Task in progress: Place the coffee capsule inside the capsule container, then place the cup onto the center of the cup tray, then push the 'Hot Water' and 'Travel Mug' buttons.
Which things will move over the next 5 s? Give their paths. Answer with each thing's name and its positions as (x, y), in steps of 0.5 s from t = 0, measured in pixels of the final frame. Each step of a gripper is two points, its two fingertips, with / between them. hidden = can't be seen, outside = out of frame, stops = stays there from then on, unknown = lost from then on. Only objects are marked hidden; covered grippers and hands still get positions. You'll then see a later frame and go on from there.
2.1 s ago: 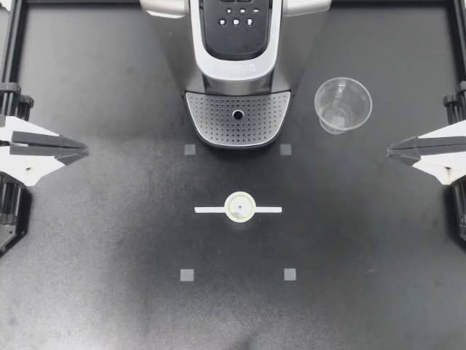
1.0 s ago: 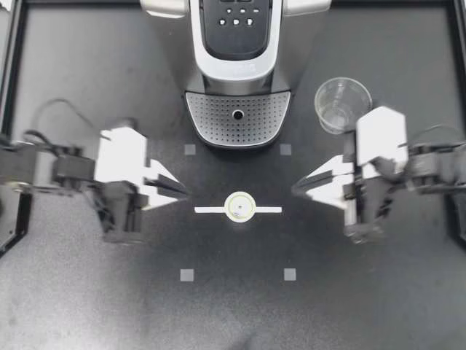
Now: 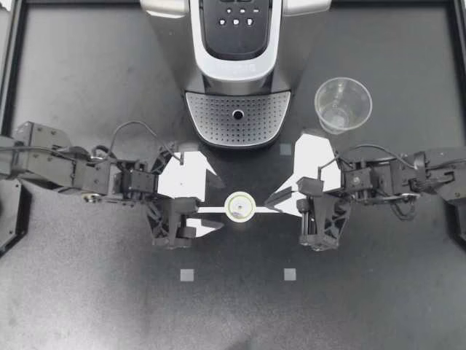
white coffee capsule with green ring: (240, 207) (240, 207) (240, 207) (237, 205) (234, 203) (231, 201) (226, 198) (226, 197) (227, 197) (231, 194) (236, 189)
silver and black coffee machine lid: (236, 38) (236, 38) (236, 38) (236, 38) (236, 38) (236, 38) (236, 38) (236, 35) (236, 28) (236, 18) (236, 9)
robot's left gripper: (225, 183)/(223, 233) (233, 185)/(231, 233) (246, 185)/(243, 234) (250, 185)/(247, 233) (250, 194)/(248, 225) (242, 190)/(240, 222) (234, 184)/(233, 217) (235, 184)/(234, 216) (236, 183)/(235, 216) (240, 183)/(239, 216) (247, 177)/(245, 212)
robot's right gripper: (271, 204)/(271, 202) (265, 206)/(266, 204) (262, 207)/(262, 205) (257, 208)/(257, 206) (256, 208)/(257, 206) (247, 179)/(247, 176) (256, 94)/(256, 92) (259, 76)/(260, 74) (264, 33)/(265, 31) outside outside

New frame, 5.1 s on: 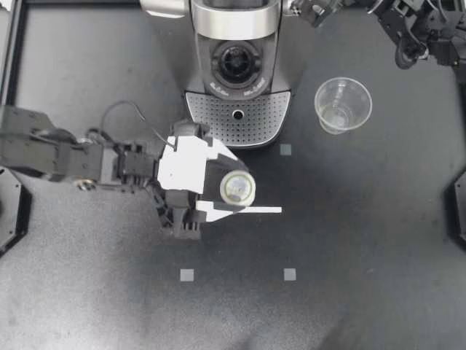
white coffee capsule with green ring: (237, 188) (233, 139) (229, 77) (232, 75) (233, 72) (234, 68) (236, 65) (236, 65) (236, 65) (236, 63) hidden
silver and black coffee machine lid: (236, 7) (236, 7) (236, 7) (236, 7) (236, 7) (236, 7) (236, 7) (236, 7) (236, 7) (236, 10) (236, 19)
robot's left gripper: (248, 174)/(245, 210) (241, 115)/(230, 157) (241, 56)/(232, 98) (244, 60)/(234, 101) (241, 50)/(233, 90) (244, 49)/(237, 93) (245, 42)/(235, 100) (218, 91)/(218, 152) (193, 165)/(191, 180) (183, 166)/(182, 180) (181, 169)/(179, 182)

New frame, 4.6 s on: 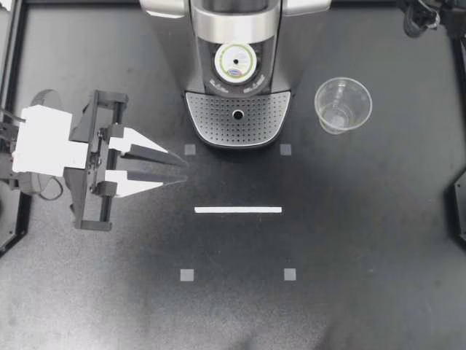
clear plastic cup: (342, 106) (342, 106) (342, 106) (342, 106) (342, 106) (342, 106) (342, 106) (346, 107) (332, 110) (284, 108) (252, 102)
silver and black coffee machine lid: (236, 10) (236, 22) (236, 33) (236, 38) stops
robot's left gripper: (183, 166)/(181, 179) (181, 169)/(179, 182) (180, 173)/(178, 186) (179, 175)/(177, 188) (177, 177)/(175, 190) (175, 158)/(173, 171) (173, 160)/(171, 172) (172, 160)/(171, 172) (172, 160)/(171, 172) (170, 161)/(169, 173) (168, 163)/(166, 175)
robot's right gripper: outside outside (260, 36)/(261, 34) (304, 55)/(305, 54) (374, 86)/(376, 86) (384, 96)/(394, 99) (368, 99)/(387, 104) (371, 106)/(382, 108) (362, 105)/(363, 105) (315, 102)/(316, 102) (282, 92)/(283, 93)

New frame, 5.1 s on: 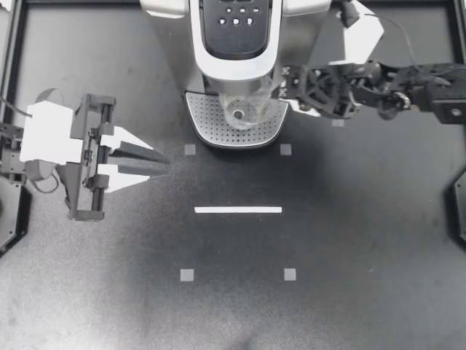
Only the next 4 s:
robot's left gripper: (167, 163)/(166, 175) (167, 163)/(166, 175) (161, 167)/(160, 179) (155, 167)/(154, 179) (164, 155)/(163, 167) (166, 153)/(164, 166) (166, 155)/(164, 168) (170, 159)/(167, 171) (171, 161)/(168, 173)
robot's right gripper: (277, 92)/(279, 93) (273, 93)/(274, 93) (265, 90)/(278, 94) (276, 87)/(291, 91) (304, 113)/(311, 94) (313, 169)/(310, 138) (313, 173)/(310, 142) (317, 174)/(313, 144) (320, 173)/(316, 142)

